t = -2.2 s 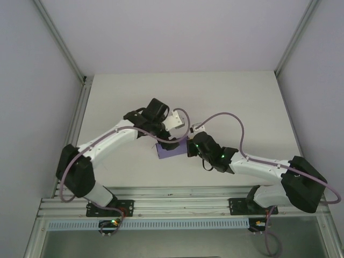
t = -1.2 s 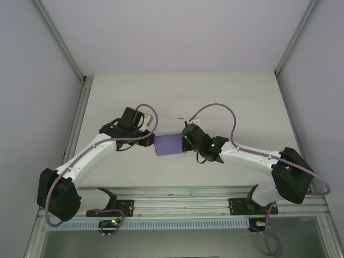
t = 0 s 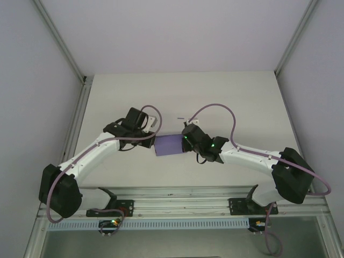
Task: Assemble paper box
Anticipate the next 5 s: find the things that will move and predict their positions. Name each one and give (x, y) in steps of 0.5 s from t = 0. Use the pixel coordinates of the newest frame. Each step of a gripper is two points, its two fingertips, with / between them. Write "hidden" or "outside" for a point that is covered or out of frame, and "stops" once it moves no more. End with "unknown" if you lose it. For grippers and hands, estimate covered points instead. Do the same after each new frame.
purple paper box: (171, 145) (171, 145) (172, 144) (174, 144) (175, 144) stops
robot's left gripper: (153, 138)/(153, 138) (154, 138)/(154, 138) (154, 139)/(154, 139) (157, 145)/(157, 145) (158, 142)/(158, 142) (160, 141)/(160, 141) (160, 141)/(160, 141) (160, 141)/(160, 141) (161, 141)/(161, 141) (154, 144)/(161, 144) (151, 135)/(157, 136)
robot's right gripper: (186, 138)/(186, 138) (186, 140)/(186, 140) (187, 140)/(187, 140) (189, 142)/(189, 142) (187, 144)/(197, 142) (187, 132)/(198, 131) (190, 140)/(197, 140) (192, 136)/(195, 136) stops

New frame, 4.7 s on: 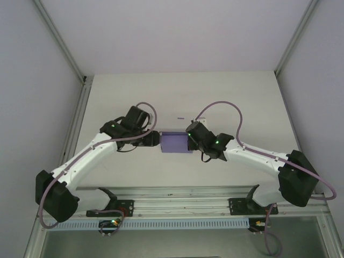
robot's left gripper: (147, 138)/(157, 138) (153, 133)/(159, 134) (156, 130)/(159, 131) (157, 126)/(161, 128) (159, 126)/(162, 128) (159, 128)/(159, 128) (157, 135)/(157, 135) (158, 139)/(158, 139) (159, 141)/(159, 141) (162, 142)/(162, 142) (164, 144)/(164, 144)

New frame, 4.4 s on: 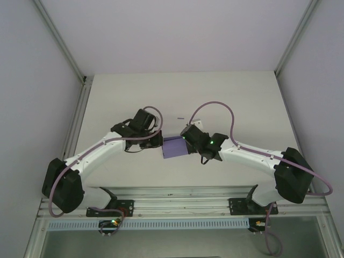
purple paper box: (178, 147) (180, 147) (181, 148) (182, 148) (183, 149) (183, 151) (183, 152) (184, 152) (185, 152) (188, 151) (192, 150)
robot's left gripper: (162, 142)/(162, 142) (164, 144)/(164, 144) (165, 143)/(165, 143) (166, 142)/(166, 142) (166, 144)/(166, 144) (163, 150)/(168, 151) (150, 146)/(167, 141) (162, 150)/(168, 144) (169, 151)/(170, 150) (174, 148)/(175, 148) (177, 145)/(178, 145)
robot's right gripper: (194, 140)/(194, 140) (196, 140)/(197, 140) (192, 142)/(203, 141) (195, 133)/(207, 134) (196, 140)/(204, 142) (196, 143)/(203, 145) (196, 143)/(202, 145) (196, 144)/(202, 146) (197, 144)/(202, 146) (203, 139)/(206, 141) (204, 142)/(211, 144)

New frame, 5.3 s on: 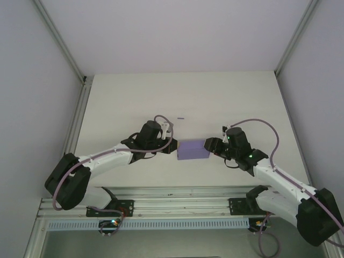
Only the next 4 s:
purple paper box: (193, 149) (193, 149) (193, 150) (192, 150) (192, 147) (192, 144) (190, 136) (187, 127) (187, 127)
robot's left gripper: (177, 145)/(177, 145) (177, 145)/(177, 145) (173, 143)/(179, 144) (156, 130)/(174, 132) (115, 137)/(134, 133) (115, 138)/(134, 134) (114, 138)/(133, 133) (113, 137)/(132, 133) (93, 126)/(113, 119)
robot's right gripper: (206, 142)/(212, 145) (210, 143)/(212, 144) (211, 144)/(214, 147) (200, 132)/(214, 133) (181, 153)/(182, 133) (191, 153)/(191, 141) (188, 128)/(189, 120) (182, 144)/(183, 126) (211, 122)/(230, 114)

